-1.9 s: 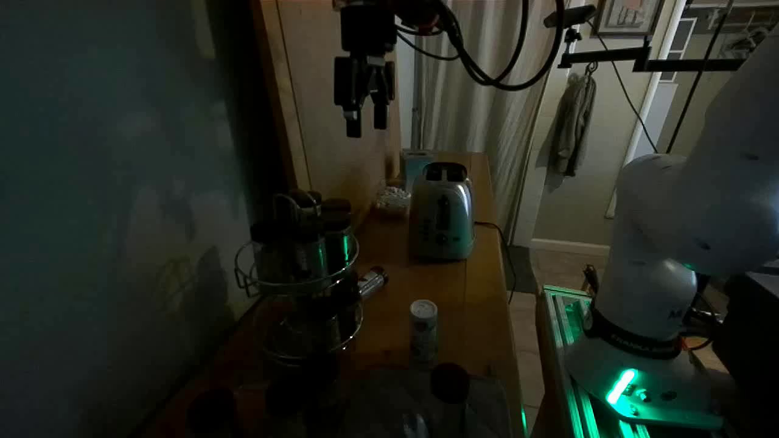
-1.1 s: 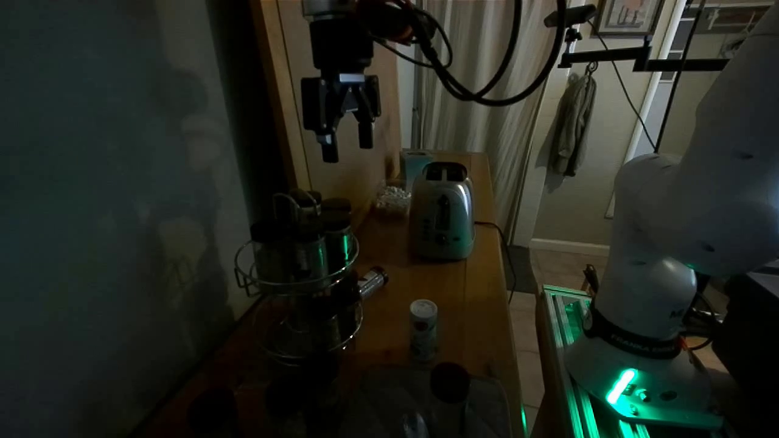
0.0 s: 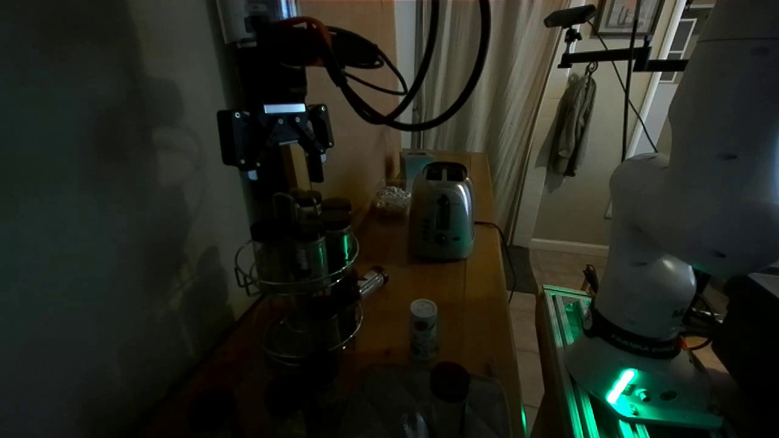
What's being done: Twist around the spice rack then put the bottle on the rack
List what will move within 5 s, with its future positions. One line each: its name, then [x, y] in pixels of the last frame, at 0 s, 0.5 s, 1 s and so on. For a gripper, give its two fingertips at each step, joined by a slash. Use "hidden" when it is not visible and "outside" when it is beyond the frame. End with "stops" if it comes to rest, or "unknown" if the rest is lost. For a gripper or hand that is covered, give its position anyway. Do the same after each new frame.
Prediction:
gripper: [316, 183]/[265, 199] [317, 184]/[264, 200] [317, 187]/[266, 203] [311, 195]/[277, 205] [311, 194]/[278, 205] [304, 198]/[288, 203] [304, 198]/[288, 203] [302, 197]/[288, 204] [294, 197]/[286, 206] stops

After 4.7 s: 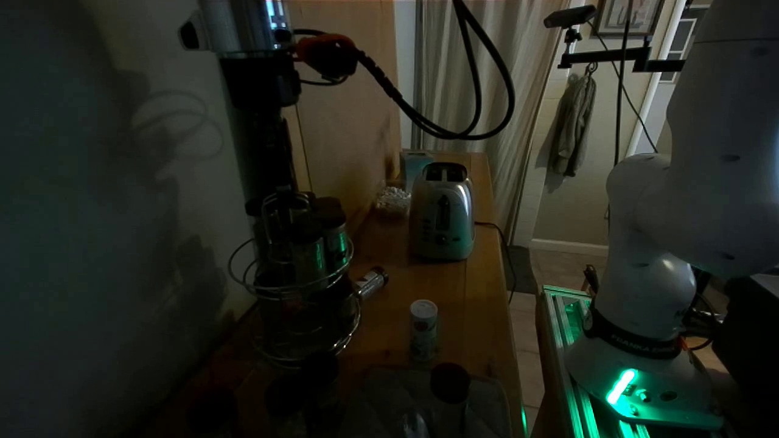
gripper: [289, 196]/[289, 205] [290, 196]/[290, 205] [288, 196]/[294, 204] [282, 195]/[293, 203] [267, 178]/[293, 196] [296, 150]/[321, 173] [308, 147]/[328, 169] [325, 165]/[324, 192] [310, 157]/[279, 178] [290, 169]/[233, 186] [313, 173]/[253, 192]

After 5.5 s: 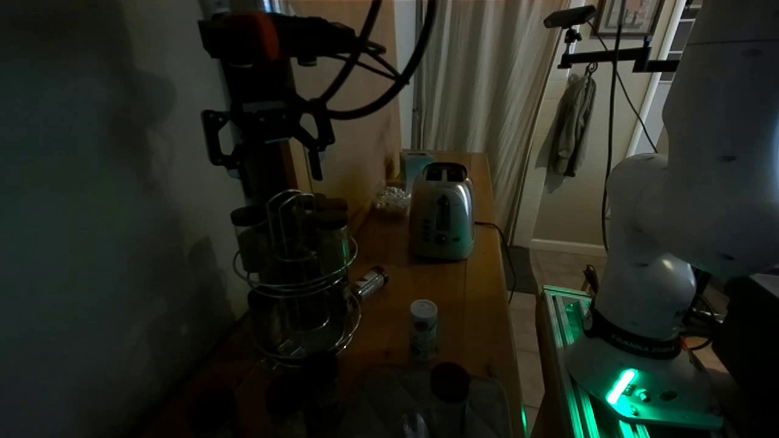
gripper: [315, 179]/[252, 195] [314, 187]/[251, 200] [317, 189]/[256, 199] [320, 191]/[259, 200] [322, 192]/[262, 198] [319, 195]/[261, 198] [313, 204]/[268, 205] [300, 208]/[276, 208] [295, 217]/[290, 217] stops

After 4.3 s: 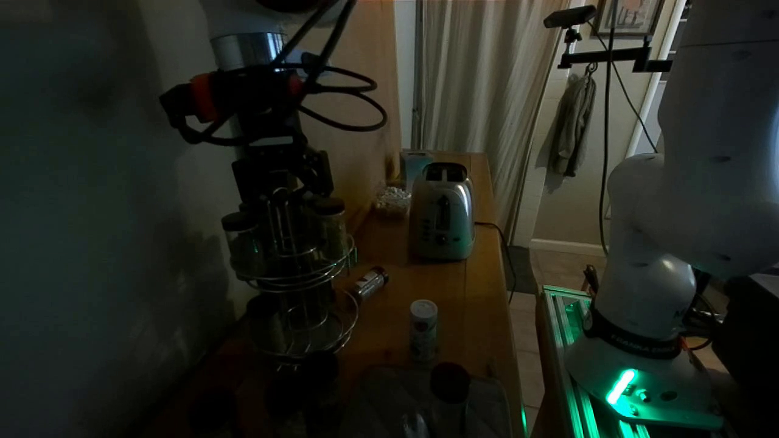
gripper: [295, 219]/[295, 219] [295, 217]/[295, 217] [290, 216]/[290, 216] [274, 216]/[274, 216] [276, 217]/[275, 217] [280, 216]/[276, 219] [292, 207]/[265, 224] [298, 198]/[254, 223] [303, 195]/[258, 219] [313, 188]/[268, 212] [311, 170]/[261, 191]

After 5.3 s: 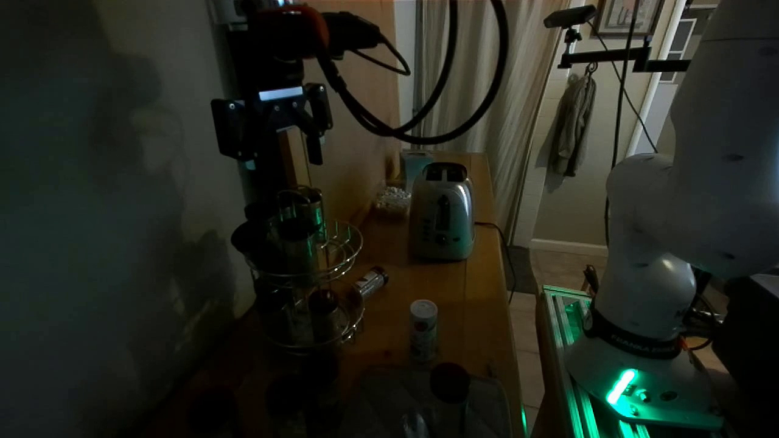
white spice bottle: [424, 331] [424, 331] [424, 331] [424, 331] [424, 331] [424, 331] [424, 331] [424, 331] [423, 331] [421, 332] [416, 316]
gripper: [314, 164]/[263, 185] [356, 172]/[308, 199] [382, 221]/[353, 256] [385, 227]/[358, 262] [400, 250]/[393, 289] [422, 277]/[420, 315] [429, 289]/[428, 327] [425, 303]/[423, 326] [424, 297]/[422, 329] [424, 307]/[423, 327] [420, 292]/[418, 310]

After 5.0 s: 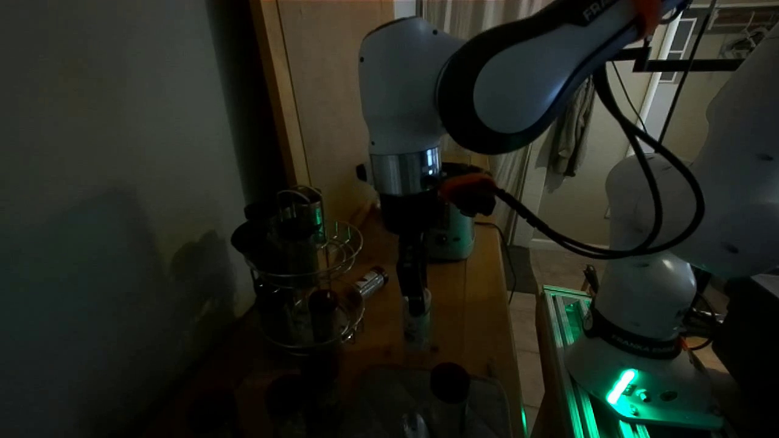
white spice bottle: [416, 316] [398, 242] [357, 203] [340, 217] [341, 220] [344, 223] [346, 225] [343, 231] stops
gripper: [420, 292]/[418, 310] [404, 217]/[400, 231] [365, 178]/[357, 187] [346, 191]/[336, 202] [342, 192]/[332, 203] [350, 195]/[341, 206] [352, 200]/[342, 212] [353, 199]/[340, 216] [353, 186]/[333, 210] [351, 141]/[326, 159] [358, 100]/[331, 115]

